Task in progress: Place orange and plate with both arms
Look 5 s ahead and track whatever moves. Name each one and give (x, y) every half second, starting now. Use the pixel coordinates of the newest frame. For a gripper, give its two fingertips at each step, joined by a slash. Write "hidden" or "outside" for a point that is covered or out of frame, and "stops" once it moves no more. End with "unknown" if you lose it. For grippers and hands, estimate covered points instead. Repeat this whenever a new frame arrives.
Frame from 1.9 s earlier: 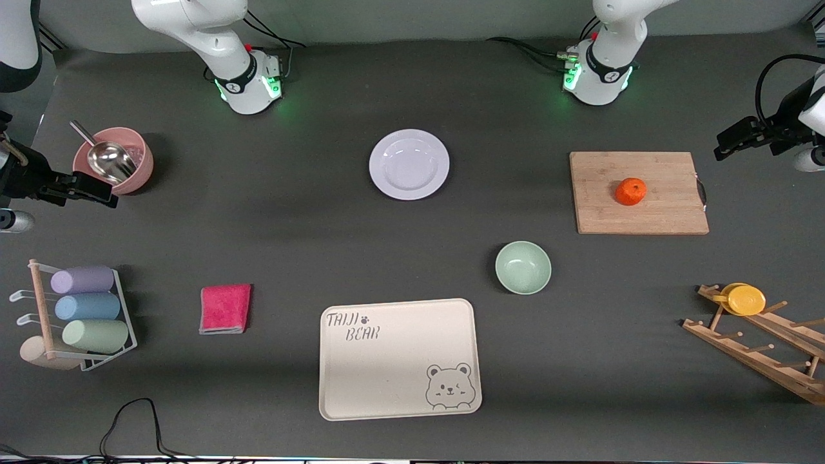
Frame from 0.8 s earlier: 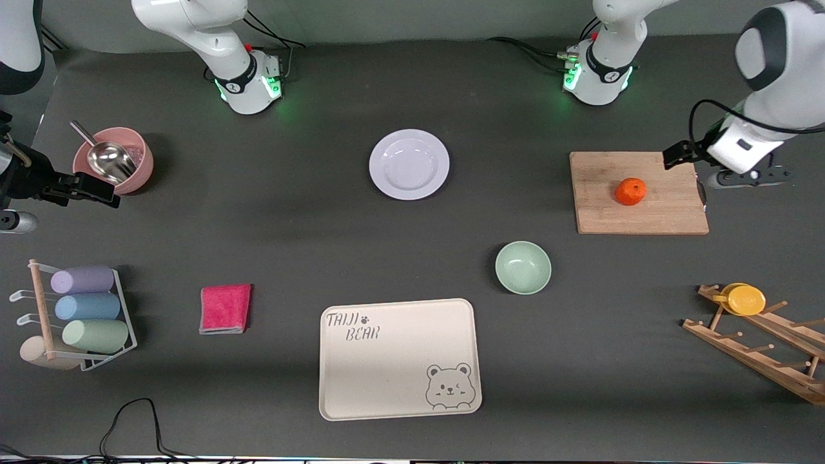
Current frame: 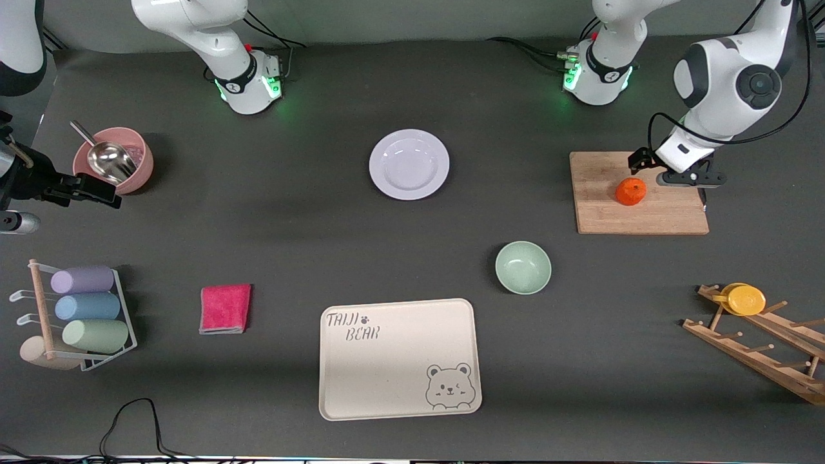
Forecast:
orange: (630, 192) (630, 192) (629, 192) (628, 193) (626, 193) (623, 192) (611, 183) (550, 158) (471, 141) (429, 151) (419, 156)
robot's left gripper: (635, 171)/(671, 172) (624, 180)/(658, 183) (615, 185)/(649, 189) (614, 187)/(647, 190) (613, 187)/(645, 191) (617, 189)/(641, 192) (607, 180)/(634, 181) (544, 157)/(573, 155) (456, 135)/(485, 131) (413, 149)/(438, 145) (402, 161)/(425, 157)

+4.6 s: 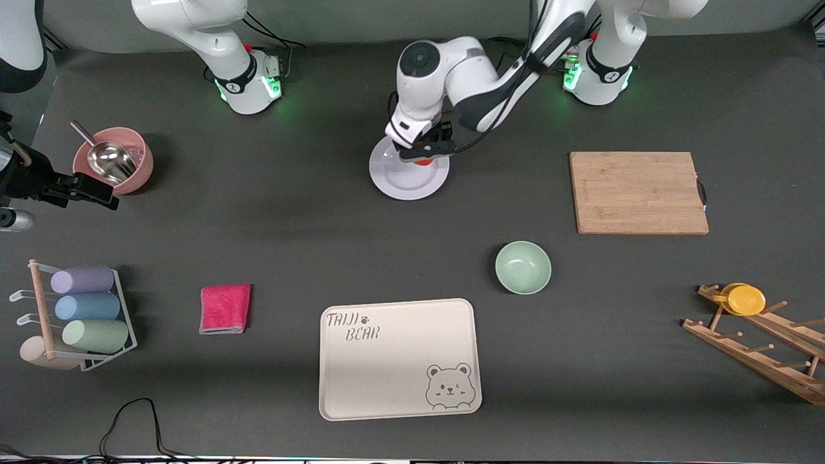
robot's left gripper: (409, 153)/(434, 149) (402, 161)/(425, 158) (398, 159)/(426, 156) (398, 175)/(431, 170) (448, 208)/(486, 197) (576, 230)/(622, 213) (706, 221)/(757, 210) (727, 167)/(782, 160) (719, 144)/(774, 142) (716, 145)/(770, 143) (713, 145)/(765, 143)
robot's right gripper: (69, 203)/(115, 205) (69, 203)/(115, 205) (69, 203)/(115, 205) (69, 203)/(115, 205) (69, 203)/(115, 205) (69, 203)/(115, 205) (75, 200)/(121, 201) (99, 191)/(145, 190) (219, 172)/(256, 168) (295, 173)/(320, 166) (319, 175)/(332, 164)

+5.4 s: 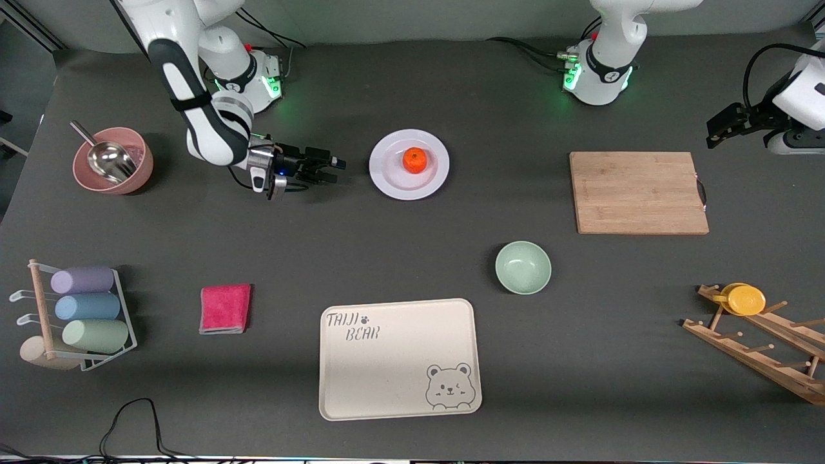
orange: (415, 160) (415, 160) (415, 160) (415, 160) (416, 160) (416, 160) (417, 161) (414, 159) (402, 168) (394, 216) (399, 285)
pale lavender plate: (409, 164) (409, 164) (409, 164) (409, 164) (410, 164) (411, 164) (411, 163) (408, 163) (395, 172) (385, 220) (390, 289)
robot's right gripper: (338, 178)/(346, 165) (345, 173)/(352, 163) (368, 163)/(374, 155) (367, 165)/(372, 158) (369, 169)/(373, 163) (381, 165)/(383, 162) (383, 165)/(384, 164) (381, 170)/(381, 169) (358, 167)/(358, 166) (347, 215)/(348, 214) (353, 289)/(354, 289)

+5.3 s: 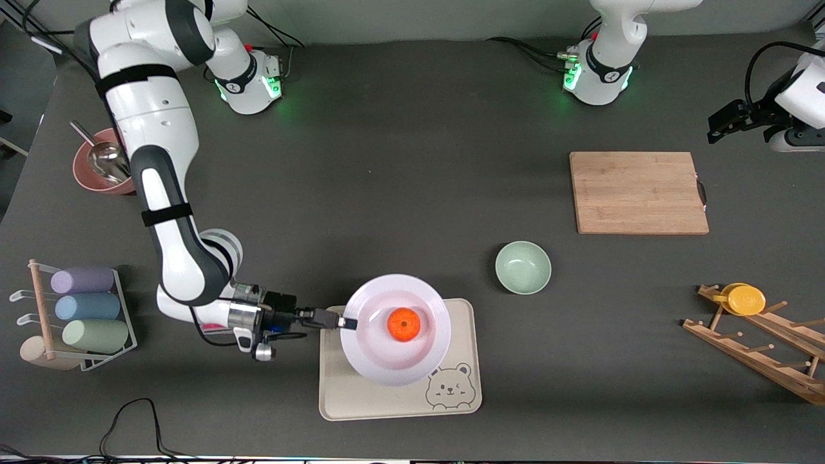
orange: (404, 325) (402, 350) stops
pale lavender plate: (396, 329) (393, 356) stops
robot's left gripper: (712, 139)/(764, 137) (713, 139)/(765, 137) (713, 139)/(765, 137) (713, 139)/(765, 137) (714, 138)/(766, 136) (715, 137)/(767, 135) (715, 137)/(767, 135) (715, 137)/(767, 135) (715, 137)/(767, 135) (716, 136)/(769, 133) (723, 129)/(778, 126)
robot's right gripper: (357, 324)/(357, 324) (357, 352)/(357, 352) (360, 348)/(361, 348) (363, 346)/(364, 345) (358, 345)/(362, 343) (344, 346)/(350, 346) (308, 346)/(319, 346) (229, 307)/(253, 303) (130, 246)/(171, 244) (66, 215)/(114, 216) (54, 213)/(102, 215)

